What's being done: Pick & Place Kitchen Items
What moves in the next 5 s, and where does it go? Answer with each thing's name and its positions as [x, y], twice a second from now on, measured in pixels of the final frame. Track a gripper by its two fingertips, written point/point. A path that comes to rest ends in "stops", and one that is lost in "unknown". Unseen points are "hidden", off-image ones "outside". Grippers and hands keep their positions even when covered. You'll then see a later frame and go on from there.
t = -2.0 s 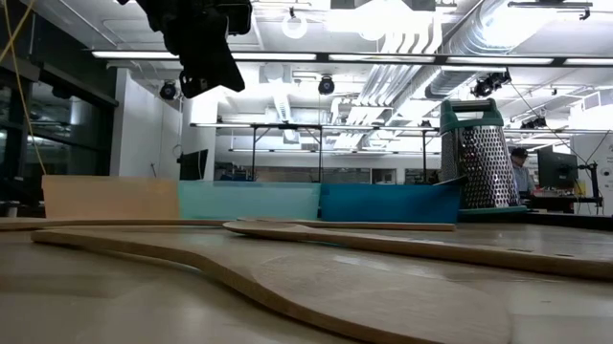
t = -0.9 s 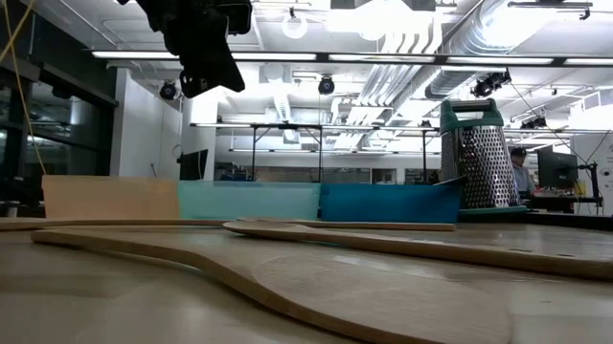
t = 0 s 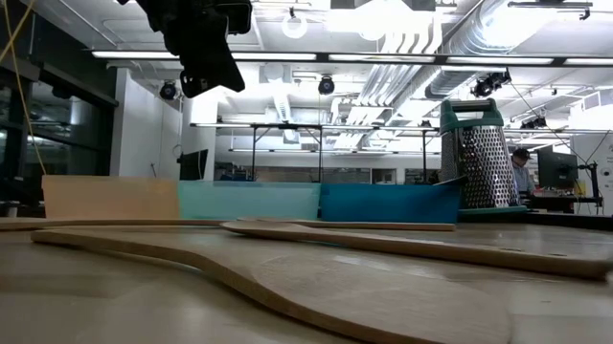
metal table knife: [610, 278] [565, 262] [553, 259] [548, 257] [542, 255] [536, 252] [522, 247] [510, 239] [493, 222] [470, 144] [450, 85]
wide wooden spatula: [306, 281] [306, 281] [306, 281] [306, 281] [307, 281] [308, 281] [306, 281] [282, 284] [257, 289] [251, 289] [251, 289]
wooden spoon: [414, 247] [401, 246] stops
robot's left gripper: [241, 87]/[241, 87] [241, 87]/[241, 87] [266, 42]/[266, 42] [360, 36]/[317, 4] [509, 84]/[445, 56] [539, 210]/[493, 238] [502, 251]/[456, 278] [453, 274]/[442, 278] [414, 266]/[403, 268] [360, 206]/[356, 207] [315, 151]/[313, 151]

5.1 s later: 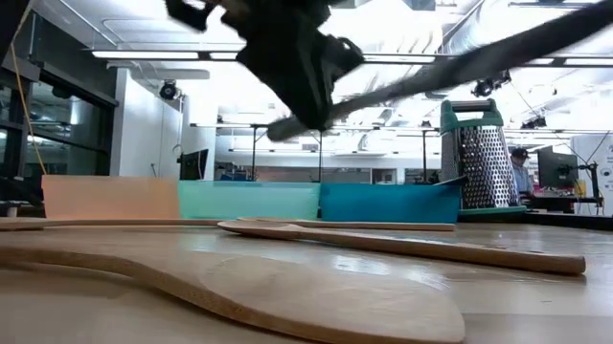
metal table knife: [445, 74] [362, 92] [301, 122] [270, 143] [259, 155] [255, 165] [257, 178] [255, 192] hidden hidden hidden
robot's left gripper: [319, 126]/[317, 125] [311, 101]/[311, 100] [252, 129]/[252, 130] [243, 142]/[243, 142] [228, 150]/[228, 149] [230, 160]/[230, 159] [233, 174]/[233, 173] [230, 189]/[230, 189] [227, 190]/[228, 189] [225, 173]/[226, 171] [227, 128]/[228, 126]
robot's right gripper: outside outside [456, 10]/[466, 21] [435, 38]/[446, 46] [431, 45]/[442, 52] [429, 45]/[440, 51] [426, 43]/[437, 50] [422, 40]/[433, 48] [422, 40]/[434, 48] [424, 53]/[432, 60] [421, 129]/[423, 132]

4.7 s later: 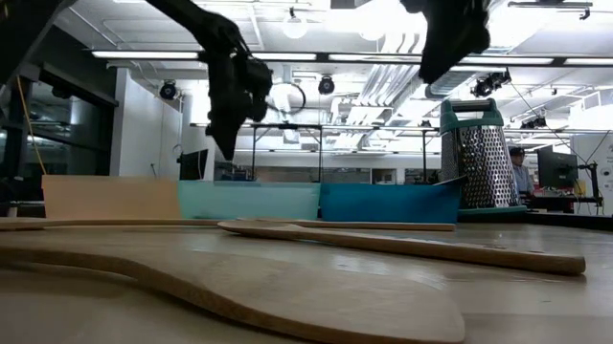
slim wooden utensil: [346, 225] [346, 225] [346, 225] [346, 225] [346, 225] [346, 225] [348, 225] [362, 194] [381, 117] [386, 46] [379, 21]
robot's left gripper: [228, 157]/[229, 156] [223, 114]/[224, 111] [222, 101]/[223, 98] [222, 101]/[223, 98] [222, 101]/[222, 98] [222, 101]/[222, 98] [224, 100]/[224, 98] [224, 100]/[225, 98] [240, 88]/[240, 85] [290, 41]/[289, 37] [340, 6]/outside
robot's right gripper: [425, 76]/[429, 82] [420, 159]/[422, 160] [392, 211]/[392, 209] [384, 217]/[384, 215] [402, 240]/[402, 237] [407, 242]/[405, 240] [407, 242]/[407, 241] [412, 207]/[412, 209] [427, 125]/[429, 128] [407, 53]/[410, 57] [376, 16]/[379, 22]

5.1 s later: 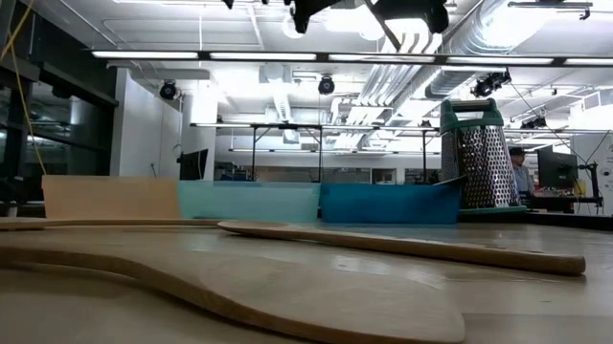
slim wooden utensil: [377, 16] [361, 10] [359, 10] [345, 21] [281, 61] [197, 105] [156, 137] [134, 173] [125, 186] hidden hidden
robot's left gripper: outside outside outside outside [281, 74]/[286, 71] [193, 108]/[199, 109] [154, 150]/[159, 152] [124, 183]/[130, 185] [121, 184]/[132, 188] [131, 176]/[142, 178] [146, 147]/[156, 142]
robot's right gripper: [373, 11]/[375, 17] outside/[353, 0] outside/[352, 1] outside/[357, 12] [378, 12]/[389, 37] [380, 19]/[394, 42] [380, 19]/[395, 43] [381, 22]/[396, 45] [382, 23]/[397, 46] [384, 27]/[399, 49] [388, 33]/[404, 55]

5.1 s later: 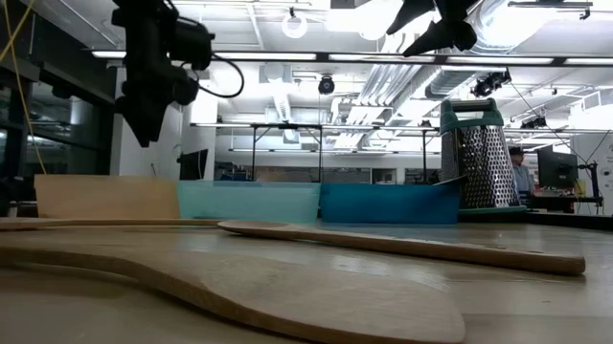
robot's left gripper: [146, 144]/[154, 139] [98, 122]/[84, 108] [16, 96]/outside outside outside outside outside outside [1, 48]/outside outside outside
robot's right gripper: [388, 33]/[404, 55] [396, 42]/[409, 61] [396, 39]/[408, 60] [405, 39]/[416, 63] [429, 14]/[437, 48] outside/[462, 34] outside/[518, 33] outside outside outside outside

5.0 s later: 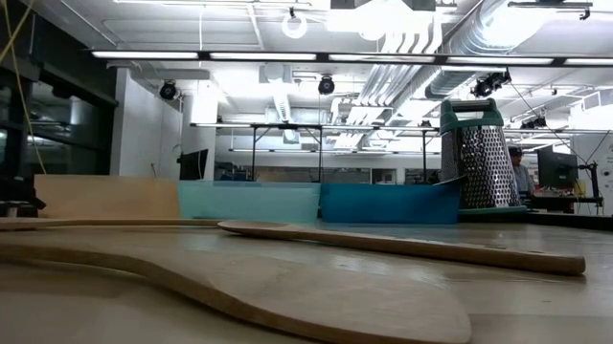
black plastic spatula: hidden hidden hidden hidden hidden hidden [406, 25] [401, 123] [395, 162] [388, 162] [384, 163]
robot's left gripper: outside outside outside outside outside outside outside outside [293, 49]/[301, 37] [287, 66]/[291, 56] [283, 71]/[286, 61]
robot's right gripper: outside outside outside outside outside outside [469, 59]/[471, 65] [465, 134]/[468, 135] [469, 166]/[471, 166] [445, 164]/[445, 163] [448, 162]/[448, 161]

